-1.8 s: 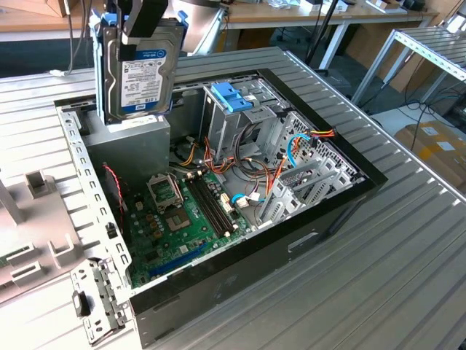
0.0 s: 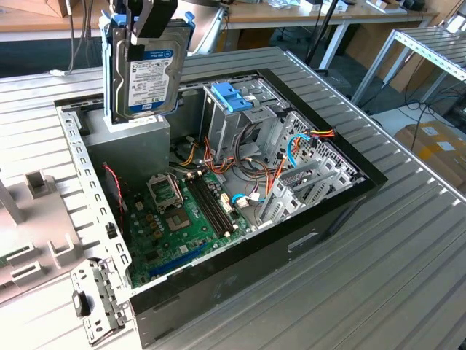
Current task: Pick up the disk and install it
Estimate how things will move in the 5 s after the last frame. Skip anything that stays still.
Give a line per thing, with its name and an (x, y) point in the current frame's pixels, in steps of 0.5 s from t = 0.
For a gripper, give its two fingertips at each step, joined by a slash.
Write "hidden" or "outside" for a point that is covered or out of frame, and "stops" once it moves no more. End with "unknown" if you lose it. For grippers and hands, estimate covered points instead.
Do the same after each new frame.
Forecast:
hard disk in blue caddy: (146, 69) (148, 69) (150, 70) (151, 71) (152, 72) (153, 72) (153, 73) stops
gripper: (126, 52)/(136, 65) (128, 53)/(138, 66) (130, 54)/(140, 67) (131, 55)/(141, 68) (132, 55)/(141, 68) (132, 56)/(142, 69) (133, 57)/(143, 70) (134, 57)/(143, 71) stops

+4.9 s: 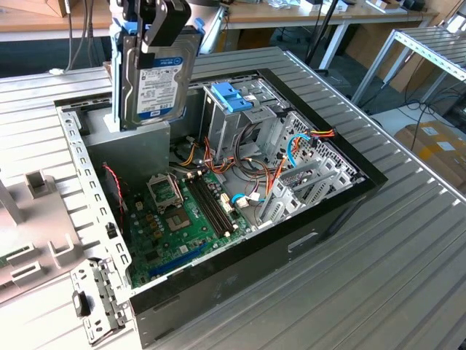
hard disk in blue caddy: (156, 75) (156, 76) (157, 76) (158, 77) (158, 77) (159, 78) (159, 78) (160, 79) (160, 79) (165, 83) (169, 88)
gripper: (136, 59)/(145, 72) (137, 60)/(146, 73) (137, 60)/(147, 73) (138, 61)/(148, 74) (139, 61)/(149, 74) (139, 61)/(149, 75) (140, 62)/(150, 75) (141, 62)/(151, 75) (142, 62)/(152, 76) (147, 67)/(157, 81) (150, 72)/(160, 85)

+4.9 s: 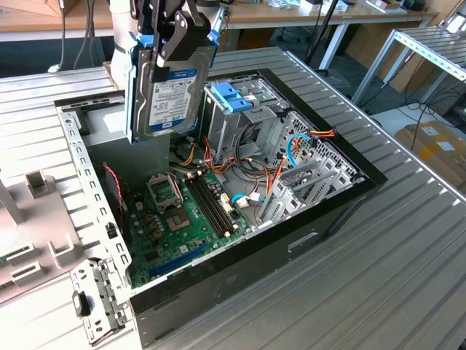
hard disk in blue caddy: (169, 87) (170, 89) (171, 90) (172, 91) (173, 93) (174, 94) (175, 96) (176, 97) (176, 98) stops
gripper: (150, 71)/(160, 85) (151, 73)/(161, 87) (152, 74)/(162, 88) (153, 75)/(163, 90) (153, 77)/(164, 91) (154, 78)/(165, 92) (155, 79)/(166, 93) (156, 80)/(166, 95) (157, 81)/(167, 96) stops

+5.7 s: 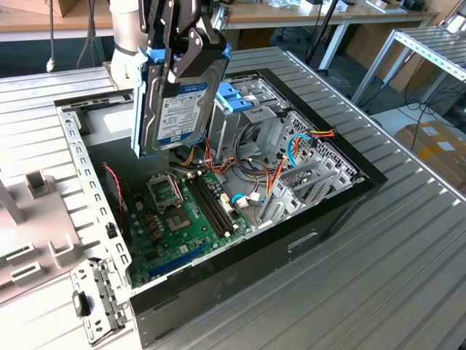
hard disk in blue caddy: (179, 102) (180, 103) (181, 105) (182, 106) (183, 107) (184, 109) (185, 110) (186, 112) (187, 113) (188, 115) (190, 117)
gripper: (160, 85)/(171, 100) (161, 87)/(172, 102) (162, 88)/(173, 103) (163, 90)/(174, 105) (164, 91)/(175, 106) (165, 93)/(176, 108) (166, 94)/(178, 109) (167, 95)/(179, 111) (168, 96)/(180, 112) (170, 98)/(181, 114) (171, 100)/(183, 116)

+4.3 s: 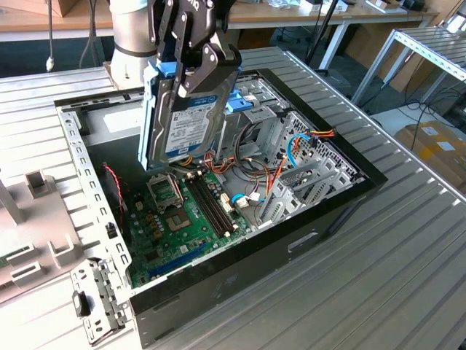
hard disk in blue caddy: (188, 114) (189, 116) (192, 119) (196, 124) (198, 125) (200, 127) (203, 128) (206, 129) (208, 130) (210, 132) (212, 133)
gripper: (169, 97)/(180, 113) (171, 99)/(182, 115) (173, 102)/(185, 118) (177, 106)/(189, 122) (180, 108)/(192, 124) (183, 109)/(195, 125) (185, 110)/(197, 127) (187, 112)/(200, 128) (190, 113)/(202, 129) (192, 114)/(205, 131) (195, 115)/(207, 132)

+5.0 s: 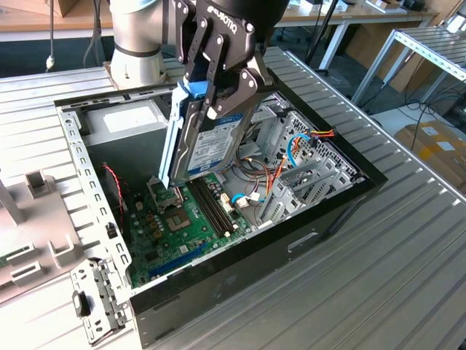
hard disk in blue caddy: (212, 133) (214, 134) (216, 135) (218, 136) (220, 138) (222, 139) (224, 141) (226, 143) (227, 144) stops
gripper: (195, 115)/(207, 132) (196, 116)/(209, 133) (199, 118)/(211, 134) (200, 119)/(213, 136) (202, 120)/(215, 137) (205, 122)/(218, 139) (206, 123)/(220, 140) (208, 124)/(221, 142) (210, 126)/(224, 143) (212, 127)/(225, 144) (213, 128)/(227, 145)

